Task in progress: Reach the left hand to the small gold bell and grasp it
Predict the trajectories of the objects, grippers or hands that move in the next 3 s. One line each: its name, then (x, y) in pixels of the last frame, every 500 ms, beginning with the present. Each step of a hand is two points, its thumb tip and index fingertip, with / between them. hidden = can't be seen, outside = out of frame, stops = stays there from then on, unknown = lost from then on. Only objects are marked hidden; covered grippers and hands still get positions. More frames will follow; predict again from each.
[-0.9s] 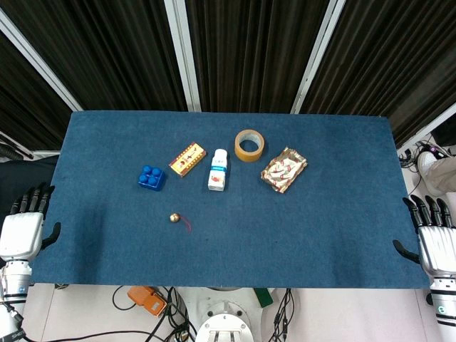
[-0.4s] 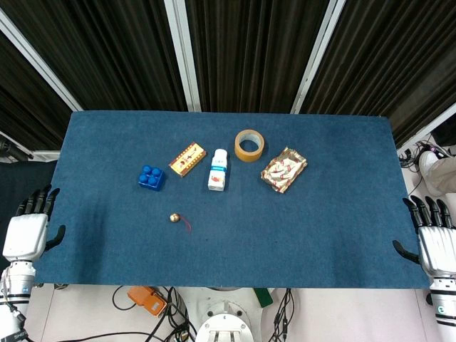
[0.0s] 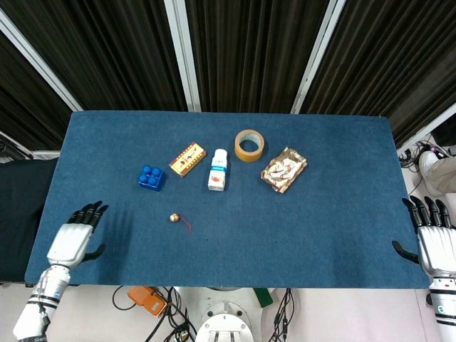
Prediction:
small gold bell with red string: (175, 218) (175, 218) (175, 218) (174, 219) (173, 222) (172, 220) (169, 208)
left robot hand: (104, 245)/(108, 206) (155, 242)/(167, 207) (165, 235)/(175, 209) (171, 229)/(179, 212) (170, 227)/(176, 216) (170, 224)/(174, 215) (166, 213)/(171, 203)

